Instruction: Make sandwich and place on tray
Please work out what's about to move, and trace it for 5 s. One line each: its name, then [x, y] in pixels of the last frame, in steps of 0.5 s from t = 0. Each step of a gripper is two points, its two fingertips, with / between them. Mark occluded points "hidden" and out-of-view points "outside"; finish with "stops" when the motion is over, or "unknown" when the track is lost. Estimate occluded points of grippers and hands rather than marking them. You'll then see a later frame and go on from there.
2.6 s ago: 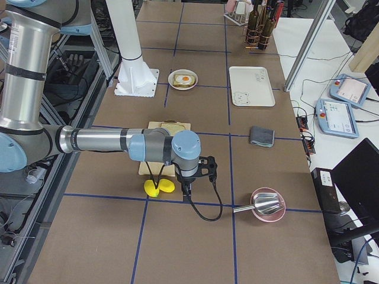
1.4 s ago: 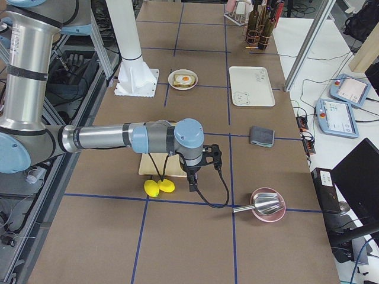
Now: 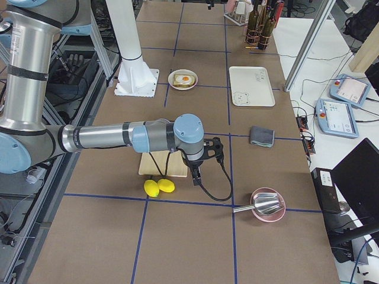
robot's left gripper: [213, 8]/[210, 10] [211, 11]/[207, 14] [211, 5]/[206, 9] outside outside stops
robot's right gripper: [194, 161]/[197, 181] [194, 161]/[197, 181] [196, 157]/[200, 176] [200, 149]/[202, 168] [198, 136]/[199, 154] [186, 128]/[186, 143] [175, 127]/[174, 137] [171, 133]/[171, 142] [171, 134]/[170, 142] [170, 136]/[170, 142] [170, 138]/[170, 141]

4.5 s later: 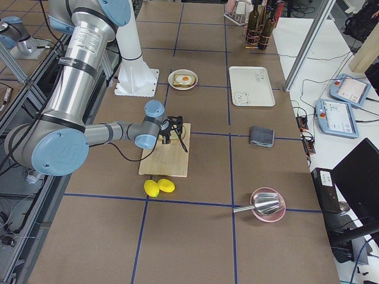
plain bread slice: [172, 131] [173, 131] [174, 130] [178, 115] [181, 101] [183, 91] [184, 83] [184, 76] stops
robot's right gripper: [170, 136]/[170, 142] [170, 138]/[170, 141] [170, 136]/[170, 137] [170, 127]/[170, 128] [176, 110]/[176, 111] [183, 91]/[183, 92] [181, 76]/[181, 77] [181, 79]/[181, 79] [182, 80]/[182, 81] [183, 75]/[183, 84] [194, 78]/[194, 89]

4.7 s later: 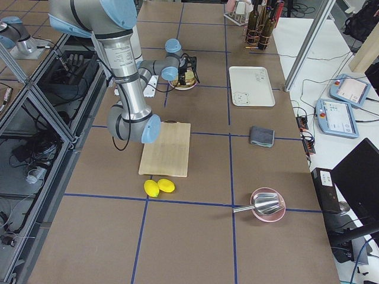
robot's left gripper: outside outside outside outside [215, 9]/[212, 13] [204, 32]/[203, 35] [191, 55]/[192, 58] [186, 66]/[187, 68] [184, 70]/[184, 72] [184, 72]/[184, 74] [184, 73]/[184, 74]
robot's right gripper: [185, 74]/[184, 85] [199, 82]/[201, 94] [214, 108]/[220, 120] [203, 156]/[212, 173] [184, 179]/[188, 200] stops

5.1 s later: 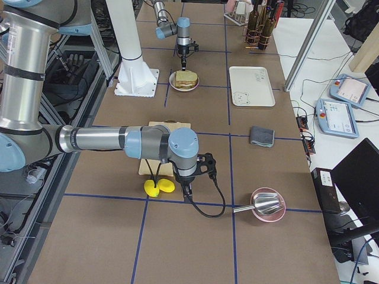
plain bread slice: [186, 77] [193, 72] [204, 66] [220, 64] [235, 69] [249, 75] [252, 77] stops
round white plate: [184, 81] [192, 76] [203, 71] [219, 68] [234, 73] [249, 78] [252, 80] stops
bread slice with fried egg: [185, 81] [193, 76] [204, 71] [220, 69] [235, 74] [249, 79] [252, 81] stops
robot's left gripper: [184, 73]/[184, 74] [185, 71]/[186, 71] [201, 63]/[202, 63] [219, 61]/[219, 61] [237, 64]/[238, 64] [246, 70]/[246, 70] [247, 72]/[247, 72] [247, 72]/[249, 73] [248, 67]/[251, 71] [241, 55]/[243, 60] [232, 29]/[231, 33]

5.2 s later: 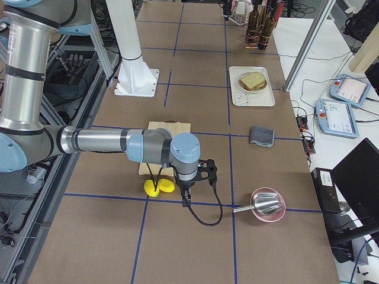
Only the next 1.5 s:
robot's left gripper: [230, 18]/[227, 23] outside/[218, 5] outside outside

